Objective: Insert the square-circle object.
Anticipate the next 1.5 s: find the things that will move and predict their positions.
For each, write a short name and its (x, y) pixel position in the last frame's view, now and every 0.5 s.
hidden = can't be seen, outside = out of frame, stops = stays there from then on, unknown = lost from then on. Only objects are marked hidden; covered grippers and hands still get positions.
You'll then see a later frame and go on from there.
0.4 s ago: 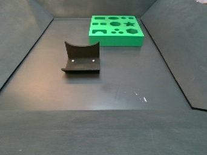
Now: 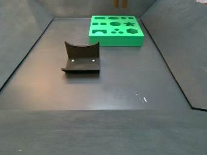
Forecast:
brown square-circle peg: (120, 3) (131, 7) (129, 8) (129, 8)

